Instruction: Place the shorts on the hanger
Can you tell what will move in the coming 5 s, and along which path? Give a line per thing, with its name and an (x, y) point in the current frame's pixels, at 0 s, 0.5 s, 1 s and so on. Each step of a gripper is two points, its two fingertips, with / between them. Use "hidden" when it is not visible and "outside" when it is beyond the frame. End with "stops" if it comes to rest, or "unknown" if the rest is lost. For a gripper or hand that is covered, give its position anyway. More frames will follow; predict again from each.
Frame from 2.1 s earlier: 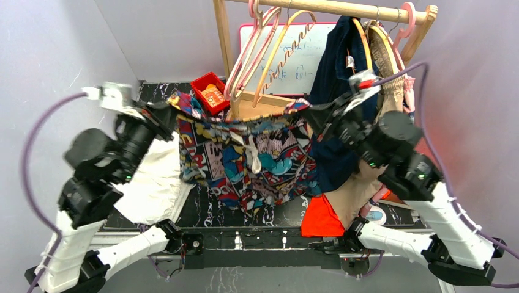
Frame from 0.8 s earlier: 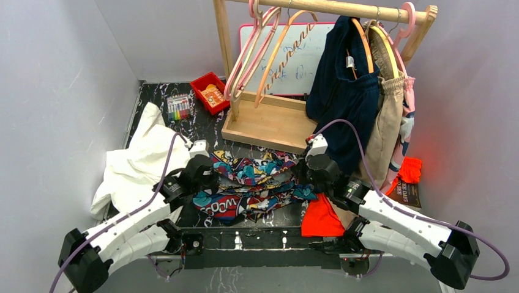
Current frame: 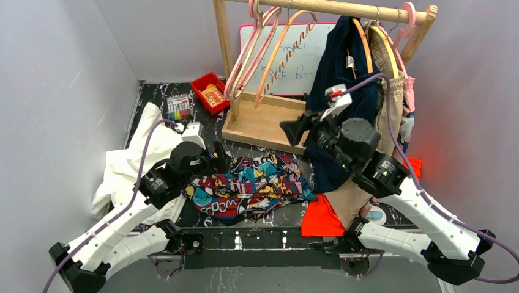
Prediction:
orange hanger with wavy bar: (284, 49) (284, 49) (284, 49) (287, 49) (290, 53) (291, 52) (294, 56) (294, 54) (294, 53) (296, 51) (301, 55)
robot's left gripper: (207, 159)/(230, 158) (190, 160)/(215, 161) (189, 160)/(214, 160) (190, 159)/(215, 160) stops
robot's right gripper: (281, 122)/(298, 117) (263, 78)/(283, 77) (259, 64)/(278, 65) (270, 65)/(286, 67) (281, 63)/(303, 65) (283, 56)/(306, 57) (290, 52)/(311, 52) (289, 46)/(304, 45) (287, 43)/(298, 42) (288, 40)/(291, 40) (292, 35)/(296, 34)

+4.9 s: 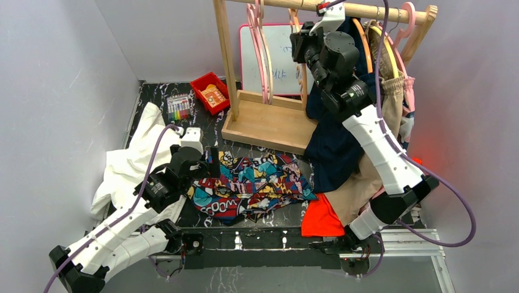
orange hanger with wavy bar: (300, 49) (309, 97) (318, 145) (314, 169) (295, 182) (286, 188) (285, 189) (281, 186) (276, 181) stops
robot's left gripper: (194, 159)/(219, 161) (192, 159)/(217, 160) (180, 157)/(206, 155) (174, 153)/(200, 151) (205, 142)/(224, 161) (242, 161)/(246, 189) (254, 171)/(253, 193) (254, 184)/(254, 185) (256, 180)/(256, 181) stops
robot's right gripper: (292, 35)/(296, 34) (306, 57)/(310, 57) (315, 121)/(318, 120) (303, 162)/(306, 160) (291, 180)/(292, 178) (290, 187)/(290, 184) (290, 190)/(290, 187) (288, 187)/(287, 184) (285, 187)/(283, 170) (279, 176)/(278, 166) (277, 173)/(277, 168)

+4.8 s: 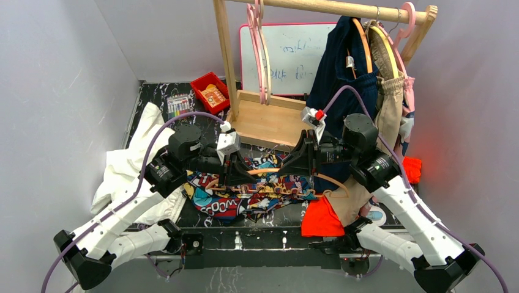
orange hanger with wavy bar: (277, 180) (278, 180) (288, 179) (298, 177) (300, 171) (302, 175) (304, 178) (304, 178) (305, 175) (303, 175) (295, 184)
robot's left gripper: (258, 178)/(258, 179) (259, 177)/(259, 178) (254, 155)/(259, 180) (208, 153)/(229, 162) (199, 178)/(222, 173) (203, 190)/(224, 186) (211, 192)/(220, 190) (212, 186)/(217, 186) (213, 185)/(216, 184) (219, 158)/(219, 158) (221, 165)/(221, 165)
robot's right gripper: (277, 171)/(277, 168) (276, 172)/(276, 168) (277, 166)/(277, 164) (289, 159)/(291, 158) (293, 155)/(295, 153) (293, 160)/(295, 158) (294, 161)/(296, 159) (295, 161)/(297, 160) (295, 162)/(297, 160) (301, 157)/(303, 154) (296, 172)/(297, 169)

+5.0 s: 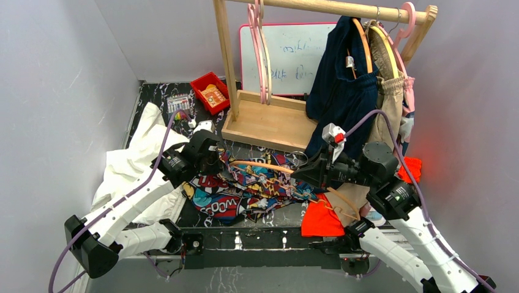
colorful comic-print shorts: (247, 185) (247, 185) (247, 185) (247, 185) (245, 185) (244, 184) (242, 179) (239, 174) stops
orange hanger with wavy bar: (295, 185) (292, 187) (289, 187) (286, 190) (277, 187) (267, 182) (258, 173) (250, 165) (252, 165) (255, 162) (255, 156)
robot's left gripper: (220, 165)/(220, 165) (219, 165)/(219, 165) (219, 164)/(219, 164) (220, 162)/(220, 162) (221, 159)/(221, 159) (222, 150)/(222, 150) (228, 138)/(228, 138) (227, 128)/(227, 128) (228, 125)/(228, 125) (241, 133)/(241, 133) (249, 133)/(249, 133)
robot's right gripper: (290, 173)/(291, 170) (285, 174)/(286, 172) (283, 174)/(283, 171) (272, 180)/(274, 178) (261, 180)/(263, 177) (248, 170)/(250, 167) (242, 163)/(244, 160) (234, 150)/(236, 148) (235, 156)/(236, 154) (245, 149)/(247, 146) (247, 137)/(249, 135)

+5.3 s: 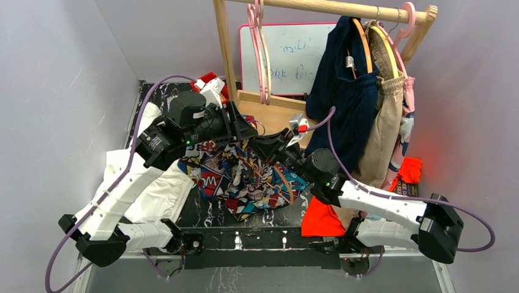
colorful comic-print shorts: (241, 171) (241, 170) (247, 163) (253, 163) (258, 184) (258, 191) (257, 192) (257, 189) stops
orange hanger with wavy bar: (255, 154) (255, 154) (259, 151) (268, 156) (280, 179) (282, 186) (282, 187) (284, 183) stops
robot's left gripper: (248, 133)/(256, 132) (241, 136)/(256, 135) (228, 137)/(247, 137) (192, 129)/(211, 140) (224, 127)/(235, 152) (241, 144)/(245, 169) (228, 156)/(234, 172) (234, 161)/(238, 166) (237, 159)/(245, 163) (242, 159)/(243, 159) (235, 148)/(235, 148)
robot's right gripper: (247, 140)/(249, 138) (249, 142)/(251, 140) (259, 137)/(260, 135) (283, 152)/(284, 149) (292, 171)/(293, 167) (289, 176)/(290, 172) (287, 174)/(287, 170) (288, 168)/(289, 164) stops

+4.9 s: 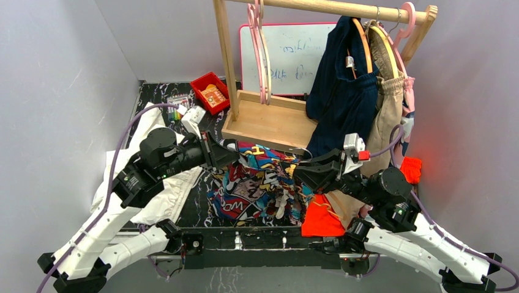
colorful comic-print shorts: (257, 185) (255, 185) (255, 184) (256, 184) (256, 189) (254, 192) (252, 192) (251, 193) (249, 196) stops
orange hanger with wavy bar: (285, 179) (285, 180) (285, 178) (285, 178) (281, 183) (277, 187) (274, 186) (270, 185) (268, 187) (268, 190) (269, 192)
robot's left gripper: (240, 155)/(240, 155) (238, 147)/(238, 147) (241, 153)/(245, 155) (210, 146)/(226, 159) (246, 133)/(253, 162) (261, 149)/(259, 176) (258, 157)/(257, 180) (260, 165)/(260, 172) (260, 174)/(260, 175) (258, 159)/(258, 179) (253, 150)/(254, 180)
robot's right gripper: (287, 166)/(289, 163) (287, 169)/(288, 165) (289, 167)/(290, 163) (291, 167)/(292, 163) (285, 173)/(286, 169) (282, 177)/(283, 174) (279, 174)/(279, 170) (272, 173)/(273, 170) (267, 175)/(268, 171) (271, 177)/(271, 174) (274, 178)/(274, 174)

